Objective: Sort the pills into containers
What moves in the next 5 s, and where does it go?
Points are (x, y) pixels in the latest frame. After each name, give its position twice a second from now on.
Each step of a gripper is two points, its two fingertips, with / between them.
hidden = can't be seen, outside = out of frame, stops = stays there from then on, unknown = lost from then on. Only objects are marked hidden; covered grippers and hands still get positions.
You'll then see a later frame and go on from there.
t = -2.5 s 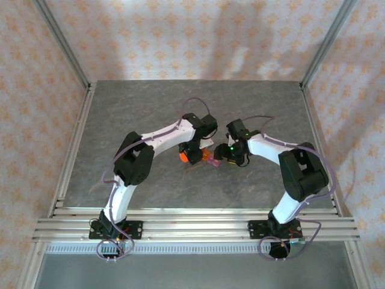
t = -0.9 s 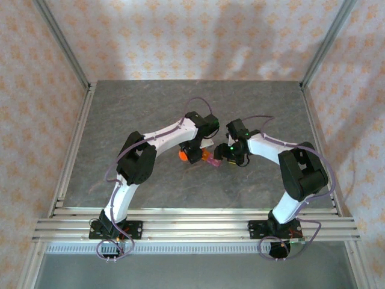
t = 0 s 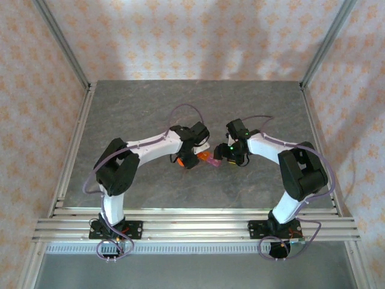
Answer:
orange pill bottle: (189, 158) (193, 153) (194, 140) (195, 127) (198, 113) (200, 110) stops
robot's left gripper: (185, 155)/(191, 163) (188, 150)/(194, 158) (189, 136)/(197, 143) (193, 127)/(201, 135) (198, 111)/(205, 118) (206, 111)/(211, 118) (207, 112)/(212, 119) (205, 112)/(210, 118) (204, 111)/(209, 118) (201, 110)/(207, 118) (205, 110)/(209, 118)
robot's right gripper: (217, 158)/(229, 161) (217, 158)/(229, 160) (221, 143)/(234, 146) (225, 131)/(239, 136) (214, 113)/(227, 116) (204, 109)/(216, 110) (198, 106)/(205, 107) (201, 105)/(206, 106) stops

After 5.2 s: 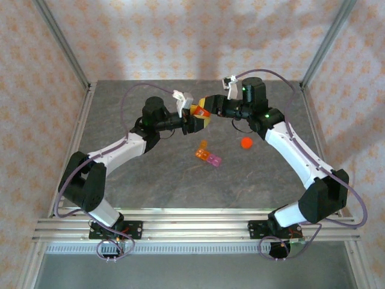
orange pill bottle: (201, 112) (202, 112) (202, 112) (201, 115) (201, 118) (201, 118) (201, 118) (201, 117) (200, 117) (200, 120) (201, 122)
orange bottle cap: (246, 143) (246, 143) (246, 143) (246, 143) (246, 143) (246, 143) (245, 144) (243, 138) (238, 124) (230, 113) (224, 113)
robot's left gripper: (205, 111)/(209, 118) (205, 113)/(209, 120) (203, 115)/(207, 122) (201, 120)/(205, 127) (202, 120)/(206, 127) (202, 119)/(206, 126) (202, 119)/(206, 127) (202, 120)/(206, 127) (200, 117)/(204, 125) (198, 119)/(203, 128) (199, 121)/(203, 130)
robot's right gripper: (202, 103)/(207, 104) (203, 101)/(213, 104) (233, 97)/(247, 104) (240, 128)/(255, 133) (240, 136)/(254, 139) (240, 139)/(252, 142) (239, 140)/(250, 143) (241, 141)/(248, 143) (236, 121)/(243, 124) (226, 109)/(232, 113) (220, 107)/(225, 110)

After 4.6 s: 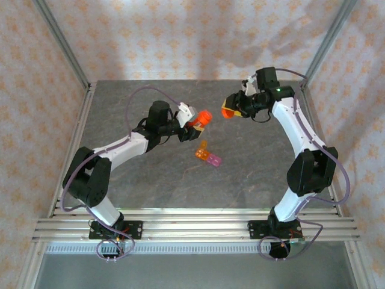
orange pill bottle: (200, 121) (202, 122) (204, 124) (205, 125) (205, 126) (204, 127) (205, 128) (208, 125) stops
orange bottle cap: (228, 111) (223, 114) (219, 116) (215, 118) (214, 120) (213, 122) (213, 122) (216, 119) stops
robot's left gripper: (198, 120)/(203, 129) (200, 121)/(204, 130) (202, 123)/(206, 132) (203, 124)/(207, 133) (205, 126)/(208, 136) (204, 128)/(207, 138) (203, 127)/(207, 136) (209, 123)/(212, 133) stops
robot's right gripper: (225, 107)/(231, 111) (219, 107)/(224, 110) (214, 111)/(218, 114) (212, 114)/(217, 117) (211, 119)/(215, 121) (210, 121)/(213, 123) (209, 118)/(213, 121) (204, 114)/(211, 120) (207, 95)/(218, 104) (224, 101)/(236, 110) (225, 103)/(238, 108)

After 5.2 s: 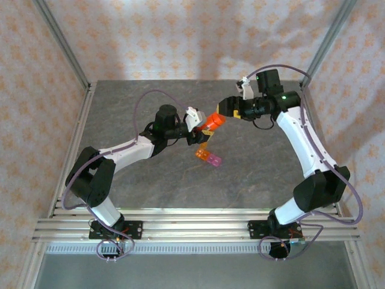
robot's right gripper: (218, 111)/(231, 114) (214, 115)/(226, 117) (216, 117)/(222, 118) (214, 115)/(220, 118) (215, 115)/(221, 120) (214, 117)/(220, 121) (212, 116)/(220, 122) (208, 109)/(221, 118) (219, 108)/(231, 119) (221, 105)/(233, 107) (217, 109)/(227, 109)

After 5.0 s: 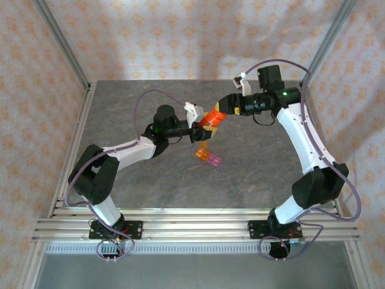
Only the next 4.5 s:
robot's right gripper: (217, 109)/(227, 109) (216, 110)/(223, 111) (215, 113)/(221, 115) (212, 111)/(224, 119) (214, 109)/(229, 110) (214, 114)/(225, 113) (214, 114)/(221, 114) (215, 114)/(220, 114) (213, 113)/(221, 115) (214, 113)/(221, 118)

